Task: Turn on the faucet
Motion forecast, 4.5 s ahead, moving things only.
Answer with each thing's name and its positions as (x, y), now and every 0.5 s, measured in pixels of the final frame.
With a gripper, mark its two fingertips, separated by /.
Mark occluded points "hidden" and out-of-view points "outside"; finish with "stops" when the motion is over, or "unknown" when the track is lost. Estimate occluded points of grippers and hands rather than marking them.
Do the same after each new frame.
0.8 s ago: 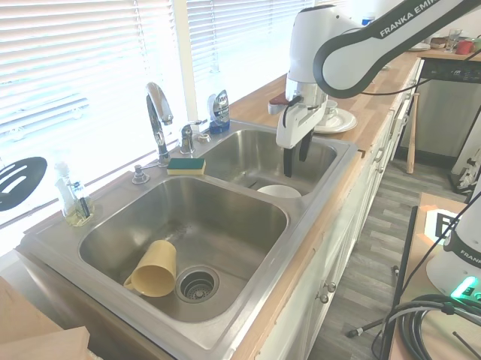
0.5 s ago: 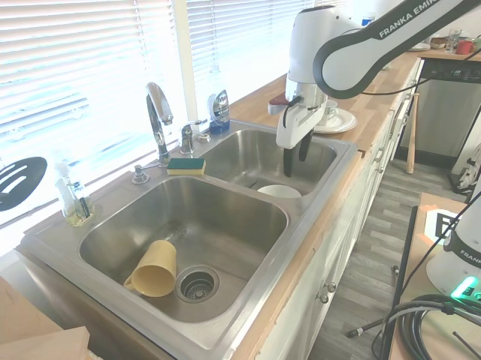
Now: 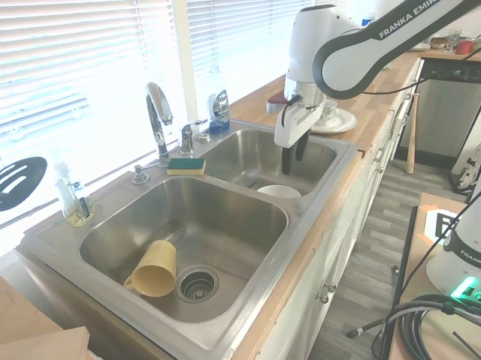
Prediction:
robot gripper: (286, 175)/(299, 160) (289, 171)/(296, 164) (291, 167)/(294, 165) (264, 158)/(266, 157) (224, 144)/(226, 144) (202, 139)/(204, 138) (200, 138)/(202, 137) (202, 137)/(205, 136) (204, 137)/(207, 136) (250, 153)/(252, 152)

